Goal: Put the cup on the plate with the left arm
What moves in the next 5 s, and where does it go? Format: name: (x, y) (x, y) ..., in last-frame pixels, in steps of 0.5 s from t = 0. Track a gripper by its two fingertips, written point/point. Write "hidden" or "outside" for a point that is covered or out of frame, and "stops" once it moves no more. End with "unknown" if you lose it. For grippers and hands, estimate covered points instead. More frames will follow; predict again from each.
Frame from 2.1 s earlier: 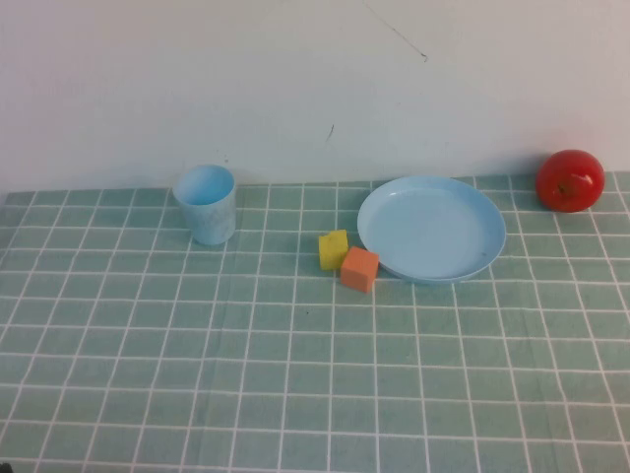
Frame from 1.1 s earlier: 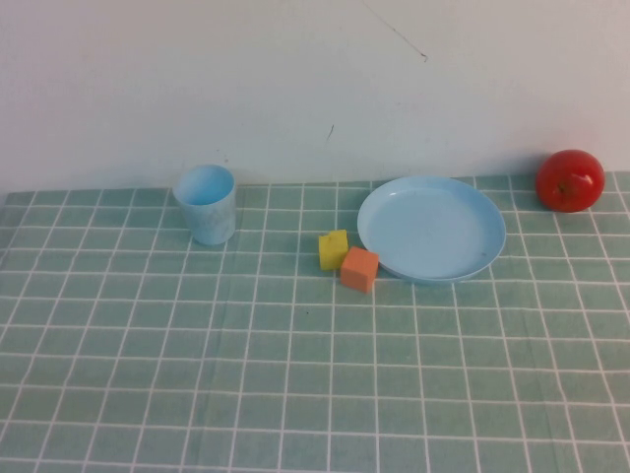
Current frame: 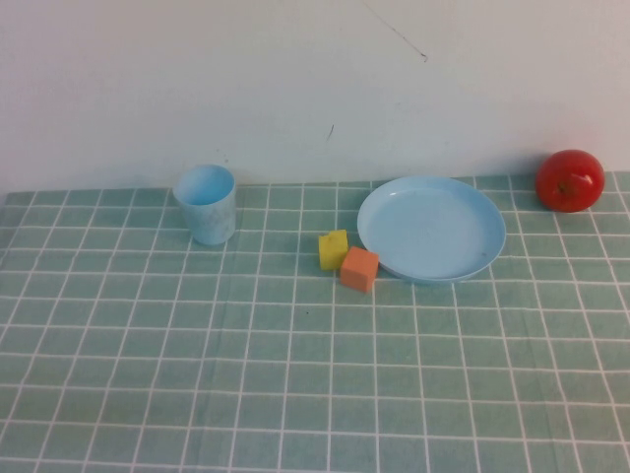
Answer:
robot's left gripper: outside outside outside outside outside outside outside outside outside (91, 125)/(96, 125) (153, 146)/(183, 144)

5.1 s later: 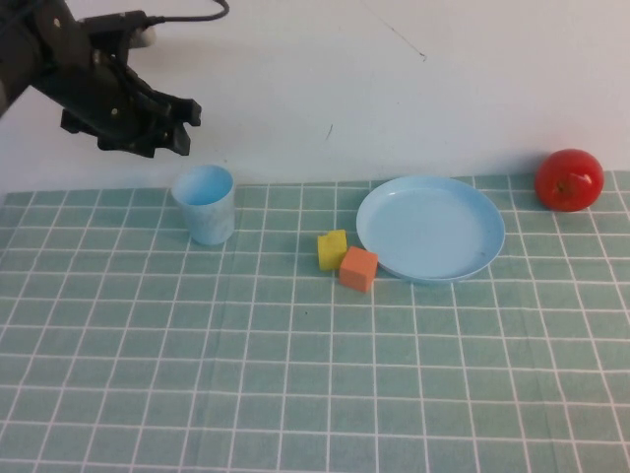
light blue cup: (207, 204) (206, 204) (232, 195) (366, 168) (421, 181) (429, 201) (433, 205) stops
robot's left gripper: (157, 149)/(186, 148) (158, 184)/(185, 184) (192, 190)/(194, 189) (339, 138)/(341, 138) (401, 168)/(403, 168) (403, 186)/(405, 187) (403, 156)/(432, 164) (380, 68)/(381, 68) outside outside outside

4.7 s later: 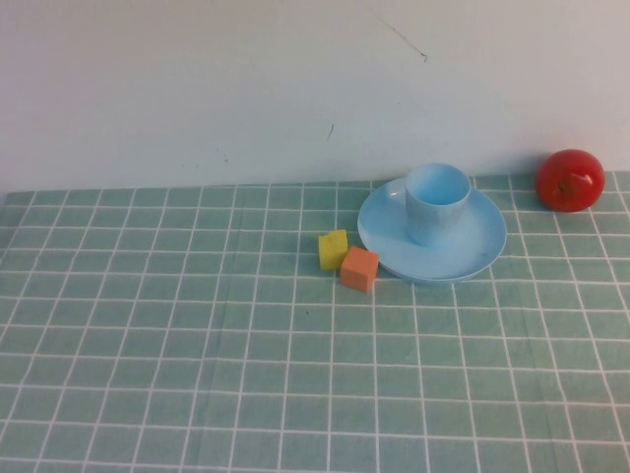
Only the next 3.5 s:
robot's left gripper: outside outside outside (23, 364)/(24, 364) (1, 436)/(2, 436) outside outside outside

